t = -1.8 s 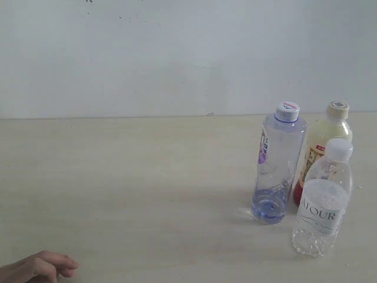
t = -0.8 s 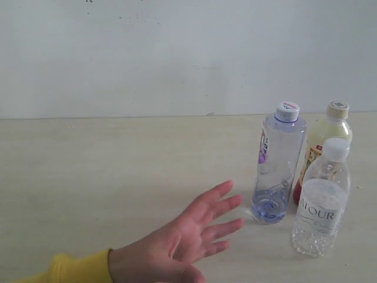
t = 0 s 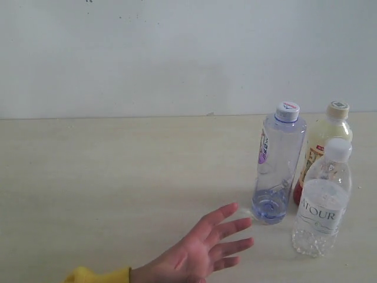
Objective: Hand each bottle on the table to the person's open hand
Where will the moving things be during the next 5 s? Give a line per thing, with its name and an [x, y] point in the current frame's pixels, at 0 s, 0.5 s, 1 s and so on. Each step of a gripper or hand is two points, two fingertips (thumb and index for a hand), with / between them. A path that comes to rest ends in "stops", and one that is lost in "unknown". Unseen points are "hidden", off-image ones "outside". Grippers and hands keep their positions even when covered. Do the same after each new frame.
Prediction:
clear water bottle with white label: [322, 200] [322, 200] [322, 200] [323, 200] [329, 200] [326, 204] [282, 209] [229, 214] hidden hidden hidden
person's hand with yellow sleeve: [203, 282]/[237, 205] [191, 278]/[230, 206] [195, 278]/[231, 207] [199, 280]/[234, 209] [201, 281]/[235, 210] [208, 276]/[230, 198] [207, 264]/[218, 196] [204, 250]/[203, 197] outside outside outside
robot's right gripper: outside outside [333, 169]/outside [319, 154]/[376, 145] [320, 148]/[344, 143] [317, 144]/[343, 138] [236, 163]/[260, 149] [181, 153]/[206, 140] [211, 114]/[264, 94] [298, 96]/[356, 79] [272, 115]/[320, 97]

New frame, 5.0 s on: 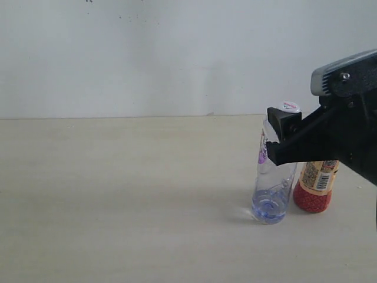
blue-tinted bottle with purple label: [278, 164] [278, 164] [278, 164] [253, 165] [213, 169] [117, 187] [20, 206] hidden hidden hidden hidden
person's hand with yellow sleeve: outside outside [178, 202]/[168, 130] [196, 216]/[182, 137] [210, 228]/[194, 143] outside outside outside outside [181, 254]/[174, 162] [199, 237]/[193, 156]
robot's right gripper: [272, 115]/[320, 97] [262, 109]/[306, 93] [270, 112]/[296, 104] [269, 114]/[292, 108] [210, 115]/[234, 105] [171, 110]/[203, 97] [241, 58]/[294, 42] [340, 78]/outside [326, 104]/outside [317, 127]/[365, 119] [321, 116]/[369, 110]

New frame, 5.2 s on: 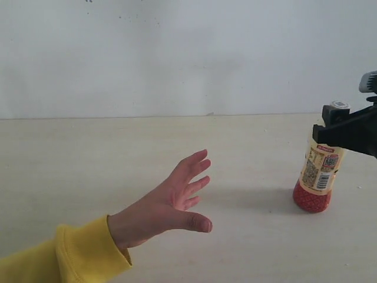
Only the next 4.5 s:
yellow drink bottle with red base: [324, 159] [331, 156] [233, 171] hidden hidden hidden hidden hidden hidden hidden
person's hand with yellow sleeve: [210, 226]/[206, 153] [211, 233]/[207, 154] [201, 216]/[214, 163] outside outside outside outside outside outside outside
robot's right gripper: [327, 112]/[373, 108] [322, 104]/[344, 101] [205, 111]/[227, 101] [166, 90]/[213, 71] [332, 21]/[334, 21] [363, 23]/[363, 23] outside [240, 26]/[240, 26] outside/[236, 47] outside

